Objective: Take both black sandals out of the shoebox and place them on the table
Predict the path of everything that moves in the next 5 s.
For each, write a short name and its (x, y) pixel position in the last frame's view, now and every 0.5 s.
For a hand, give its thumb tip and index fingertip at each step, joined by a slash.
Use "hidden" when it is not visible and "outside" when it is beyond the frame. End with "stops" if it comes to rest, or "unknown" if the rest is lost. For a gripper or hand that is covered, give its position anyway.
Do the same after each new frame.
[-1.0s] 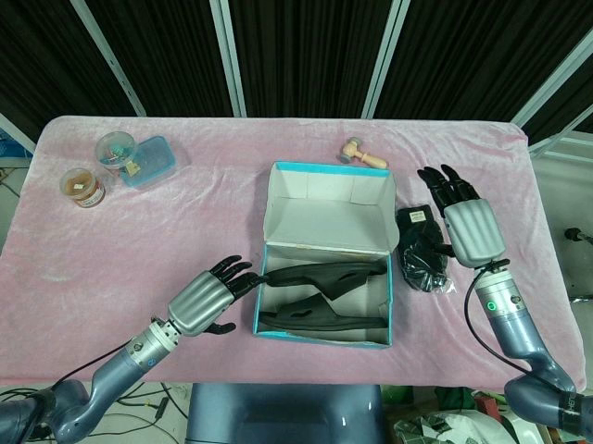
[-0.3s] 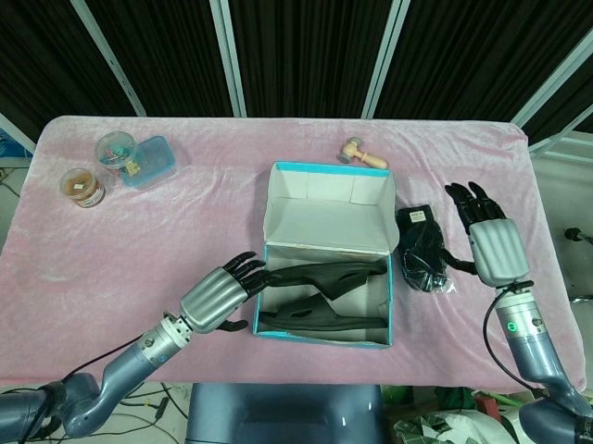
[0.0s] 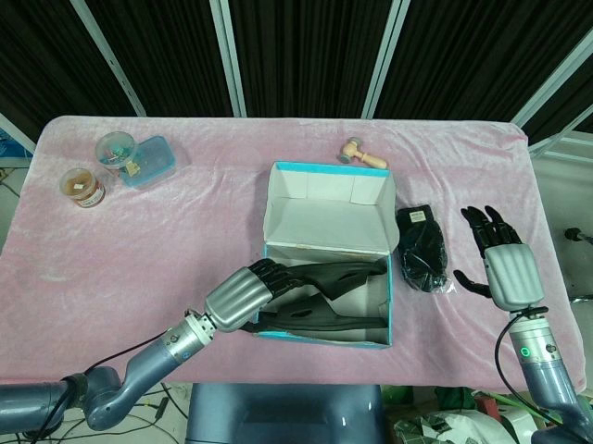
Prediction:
black sandal: (320, 316) (320, 316) (320, 316) (324, 314) (335, 307) (309, 284) (225, 250) (165, 227) (180, 250) (187, 261) (187, 261)
left robot hand: (266, 326)/(304, 282) (294, 338)/(327, 297) (304, 335)/(336, 295) (315, 327)/(344, 294) (312, 323)/(330, 288) (274, 309)/(301, 267) (202, 278)/(221, 233) (156, 252)/(161, 205) (200, 253)/(206, 192) (251, 294)/(265, 238) (297, 295)/(315, 237)
right robot hand: (455, 271)/(461, 209) (470, 276)/(479, 215) (479, 281)/(491, 220) (484, 285)/(498, 224) (485, 285)/(503, 224) (485, 284)/(502, 223) (483, 282)/(499, 221) (486, 285)/(504, 224) (495, 290)/(515, 228) (482, 295)/(494, 234) (485, 297)/(497, 236)

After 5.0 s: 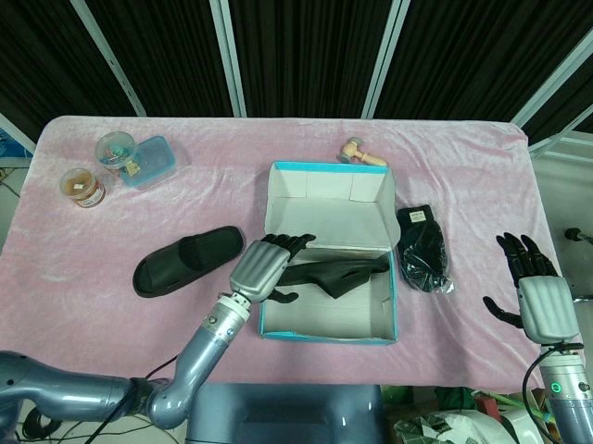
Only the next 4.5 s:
black sandal: (331, 276) (331, 276) (331, 276) (335, 272) (351, 274) (330, 273) (248, 280) (229, 283) (226, 293) (218, 286)
open turquoise shoebox: (331, 252) (331, 252) (331, 252) (333, 251) (345, 248) stops
left robot hand: (297, 295)/(315, 237) (326, 299)/(342, 244) (332, 304)/(347, 250) (332, 290)/(344, 252) (339, 291)/(357, 252) (307, 293)/(327, 247) (226, 292)/(237, 256) (209, 298)/(220, 261) (201, 302)/(214, 269) (151, 288)/(138, 214)
right robot hand: (485, 297)/(497, 236) (489, 297)/(503, 236) (494, 298)/(511, 237) (498, 297)/(518, 236) (497, 297)/(516, 235) (496, 295)/(514, 234) (490, 293)/(506, 231) (491, 293)/(507, 231) stops

